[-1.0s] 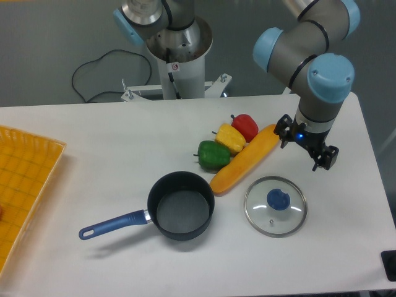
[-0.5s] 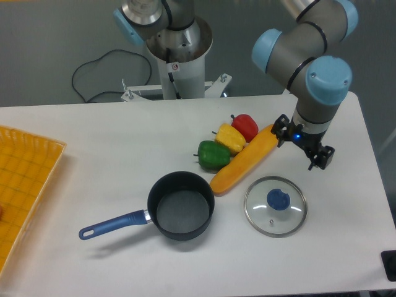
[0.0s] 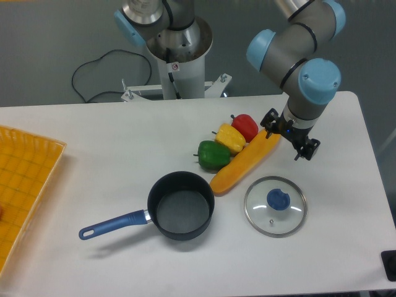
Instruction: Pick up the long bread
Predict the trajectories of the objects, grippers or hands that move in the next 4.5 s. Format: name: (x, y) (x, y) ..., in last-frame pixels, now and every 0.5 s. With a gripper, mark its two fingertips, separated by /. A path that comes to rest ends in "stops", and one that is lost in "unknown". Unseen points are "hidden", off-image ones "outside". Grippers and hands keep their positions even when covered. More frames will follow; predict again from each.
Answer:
long orange bread: (245, 160) (245, 160) (245, 160) (245, 160) (245, 160) (245, 160) (244, 160) (243, 162) (248, 165) (254, 167)
gripper: (295, 156)/(269, 136) (286, 154)/(260, 136) (276, 153)/(251, 135) (272, 153)/(249, 135) (272, 155)/(249, 138) (270, 155)/(248, 139) (269, 156)/(248, 141) (264, 153)/(252, 145) (268, 153)/(262, 149) (276, 147)/(271, 144)

